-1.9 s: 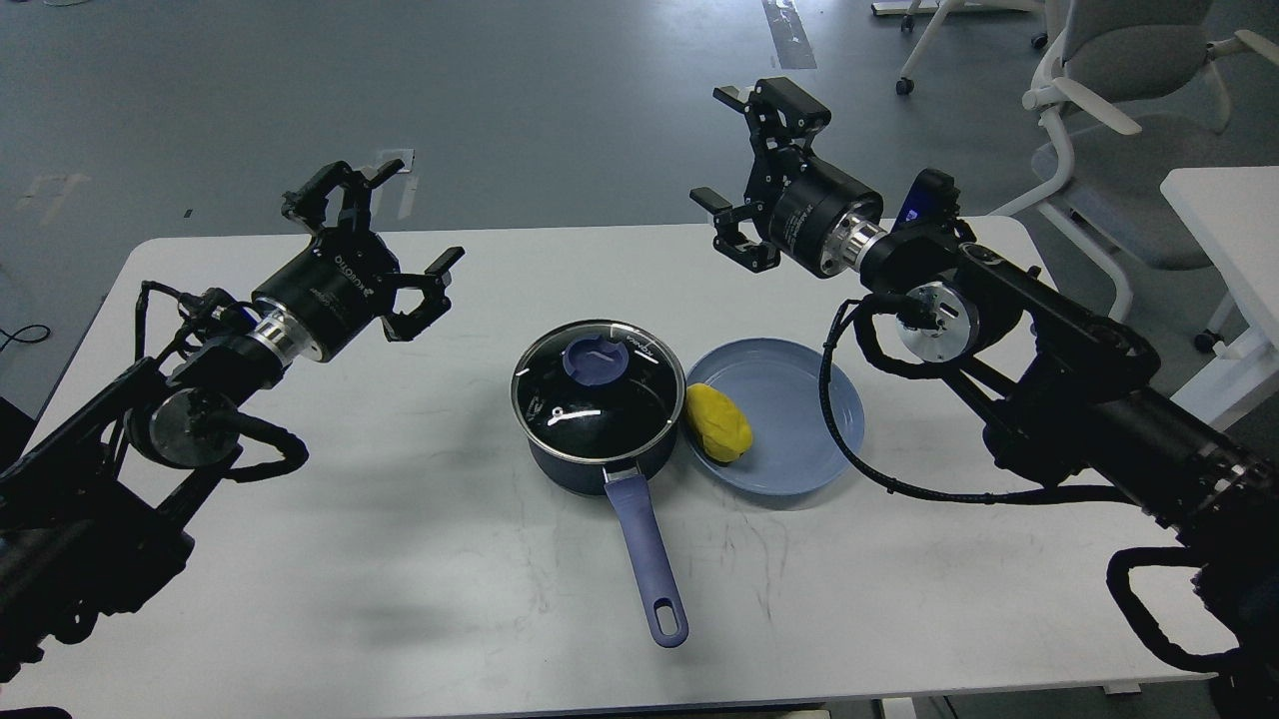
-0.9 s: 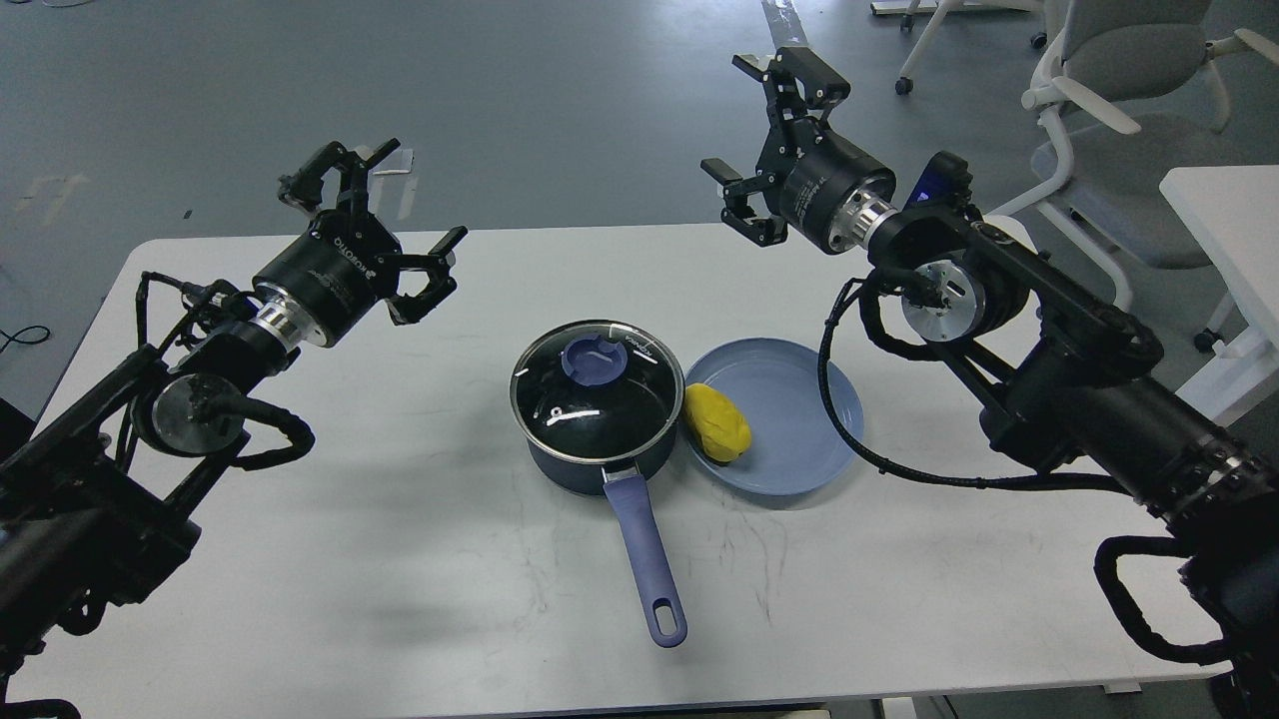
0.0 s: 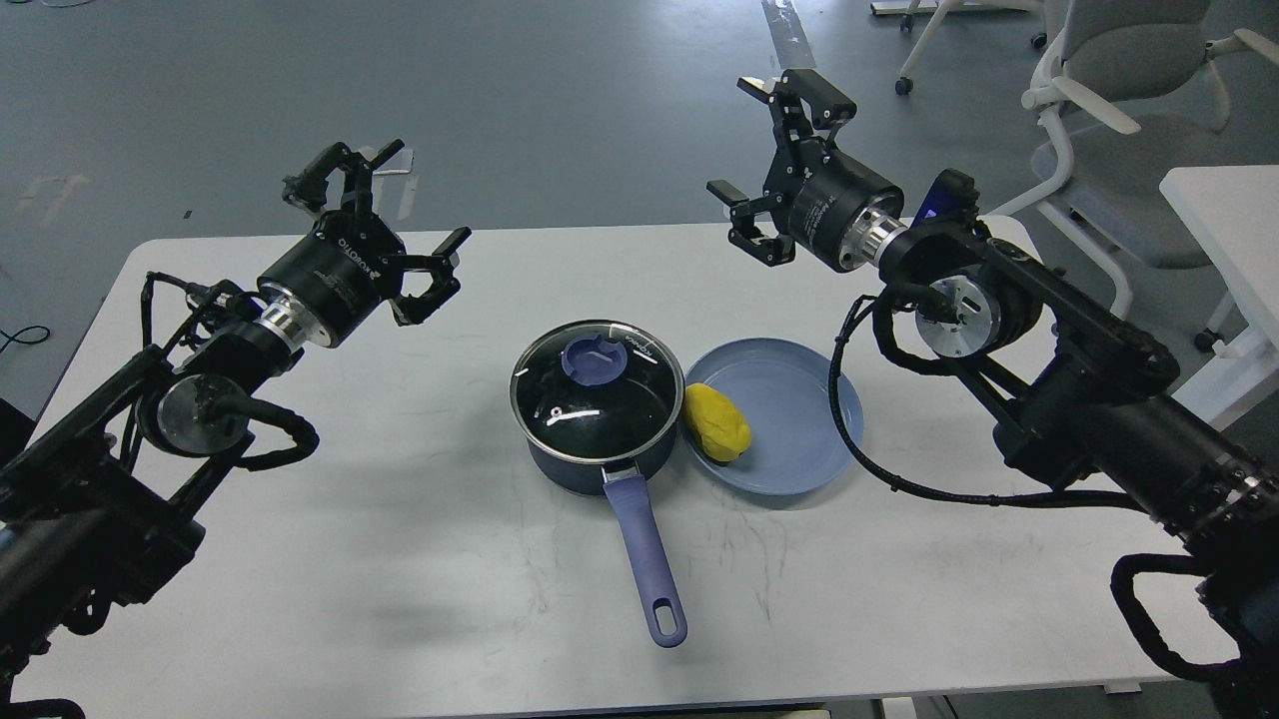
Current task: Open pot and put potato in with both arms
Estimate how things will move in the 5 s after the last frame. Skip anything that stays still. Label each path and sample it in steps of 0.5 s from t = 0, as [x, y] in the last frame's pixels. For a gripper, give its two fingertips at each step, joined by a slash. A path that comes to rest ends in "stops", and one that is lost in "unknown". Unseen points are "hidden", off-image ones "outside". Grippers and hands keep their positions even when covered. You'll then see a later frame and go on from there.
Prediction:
robot's left gripper: [386, 146]/[451, 223] [404, 153]/[467, 229] [425, 162]/[485, 239] [476, 136]/[485, 213] [517, 118]/[466, 150] [565, 187]/[498, 172] [650, 300]/[587, 241] [653, 354]/[594, 298] [647, 362]/[589, 307] [634, 373]/[577, 318] [639, 377]/[599, 336]
robot's right gripper: [747, 85]/[716, 178] [747, 92]/[716, 185] [747, 88]/[716, 181] [748, 93]/[718, 185] [759, 95]/[727, 186] [767, 90]/[734, 182] [848, 113]/[802, 198] [910, 108]/[860, 191] [928, 120]/[877, 203] stops

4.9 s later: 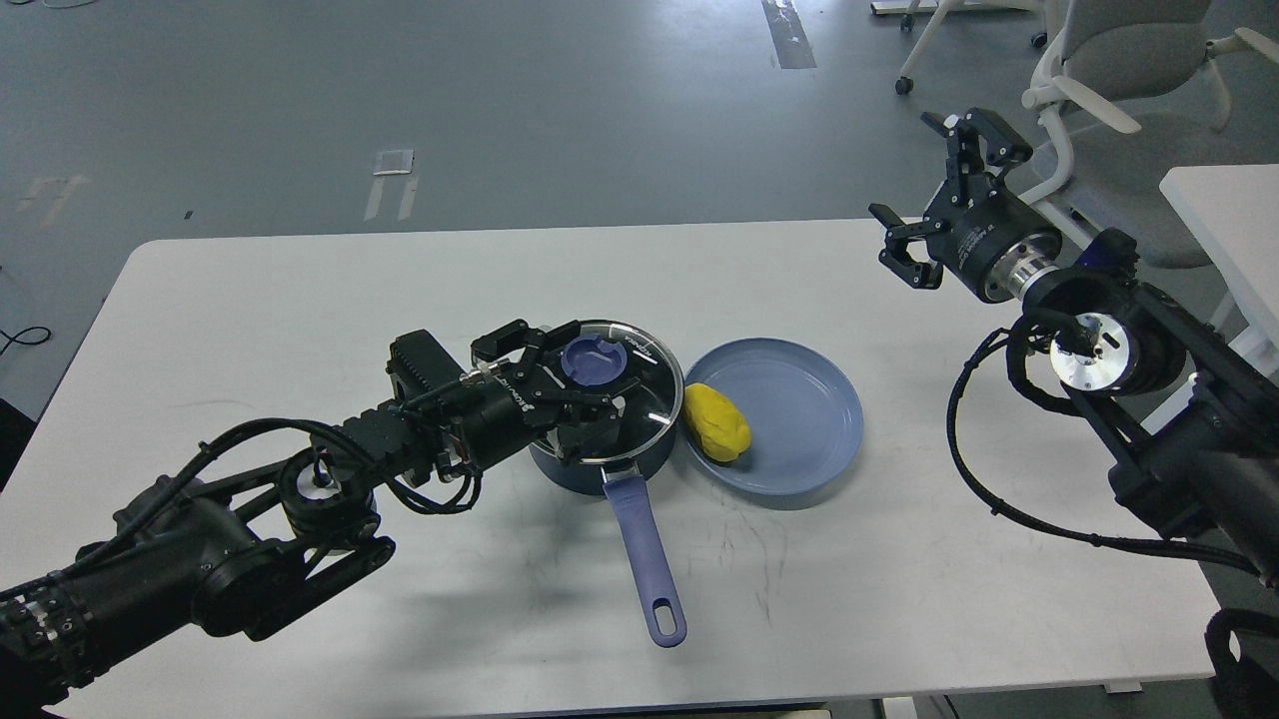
glass pot lid with blue knob: [598, 391] [605, 397] [616, 336] [486, 312] [392, 355] [370, 419] [371, 439] stops
robot's left gripper: [639, 379]/[593, 333] [636, 381]/[607, 352] [640, 314]/[610, 284] [501, 239]/[471, 210] [398, 350]/[368, 326] [390, 399]/[359, 376] [394, 412]/[355, 389] [393, 404]/[330, 373] [354, 172]/[298, 182] [306, 3]/[360, 101] [347, 34]/[410, 131]
robot's right gripper: [930, 120]/[879, 202] [931, 121]/[881, 203] [931, 115]/[880, 198] [929, 102]/[877, 186] [925, 106]/[875, 190] [928, 105]/[878, 190] [930, 106]/[880, 190] [930, 105]/[880, 190] [930, 98]/[880, 183] [907, 68]/[862, 160] [876, 93]/[894, 165]

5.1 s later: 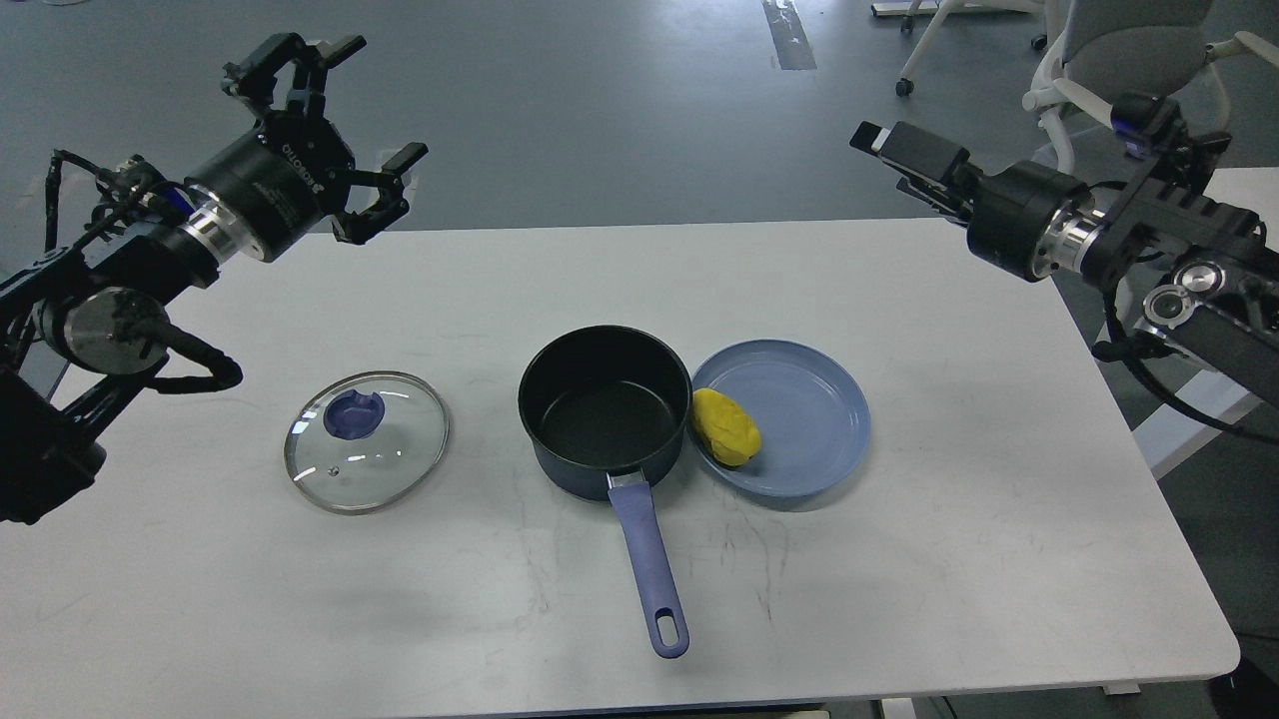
yellow potato: [725, 427] [725, 427] [725, 427] [724, 426] [725, 421] [724, 419] [732, 333] [684, 283] [599, 360] [583, 382] [576, 395]
robot's left gripper: [342, 38]/[405, 133] [343, 47]/[404, 142] [314, 50]/[379, 144] [300, 55]/[367, 147] [294, 55]/[362, 146] [291, 51]/[361, 143] [294, 51]/[364, 142] [293, 51]/[363, 143] [288, 43]/[359, 136] [293, 41]/[367, 133] [342, 64]/[412, 149]
robot's right gripper: [858, 142]/[901, 181] [808, 347]/[864, 335] [738, 394]/[789, 377] [711, 417]/[754, 400] [705, 421]/[746, 407] [703, 424]/[731, 414] [733, 355]/[761, 343] [646, 269]/[675, 250] [577, 380]/[630, 344] [591, 314]/[647, 300] [747, 44]/[730, 135]

